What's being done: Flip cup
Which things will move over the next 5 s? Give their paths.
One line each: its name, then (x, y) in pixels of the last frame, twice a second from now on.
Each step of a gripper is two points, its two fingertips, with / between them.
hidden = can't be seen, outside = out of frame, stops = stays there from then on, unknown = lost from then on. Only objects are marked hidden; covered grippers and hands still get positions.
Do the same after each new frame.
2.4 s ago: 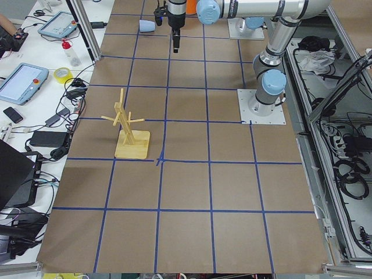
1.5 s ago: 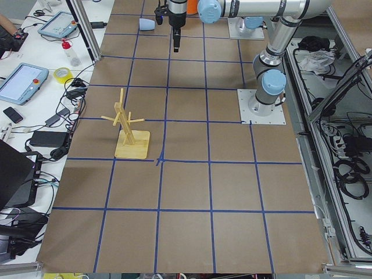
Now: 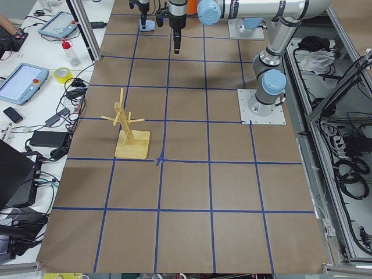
light blue cup: (147, 26) (149, 28) (151, 30) (153, 36) (157, 50) (161, 61) stops
robot's right gripper: (144, 30)/(146, 23) (143, 30)/(144, 23) (144, 27)/(144, 20) (153, 44)/(150, 37) (161, 58)/(155, 51) (167, 66)/(157, 61) (166, 64)/(155, 63) (166, 65)/(155, 64) (166, 66)/(155, 65) (166, 61)/(152, 59) (164, 46)/(150, 43)

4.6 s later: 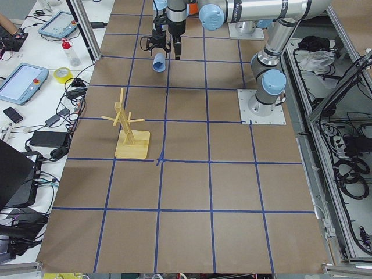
light blue cup: (159, 63) (159, 63) (159, 63) (159, 63) (159, 63) (159, 64) (157, 64) (155, 64) (152, 65) (148, 71) (145, 82)
robot's left gripper: (177, 61)/(175, 49) (176, 61)/(174, 49) (169, 65)/(167, 52) (158, 70)/(157, 57) (155, 70)/(154, 57) (158, 69)/(157, 57) (160, 66)/(159, 56) (157, 62)/(156, 56) (150, 62)/(150, 61) (145, 65)/(145, 65) (140, 79)/(140, 78)
robot's right gripper: (166, 58)/(152, 56) (164, 39)/(152, 36) (180, 1)/outside outside outside outside outside stops

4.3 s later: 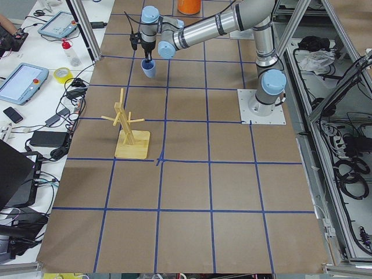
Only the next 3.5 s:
light blue cup: (149, 68) (146, 79) (143, 89) (141, 94) stops
robot's left gripper: (147, 63)/(147, 63) (141, 74)/(141, 74) (140, 87)/(140, 86) (140, 89)/(140, 85) (145, 80)/(145, 68) (157, 58)/(156, 46) (173, 50)/(171, 38) (178, 49)/(176, 37)

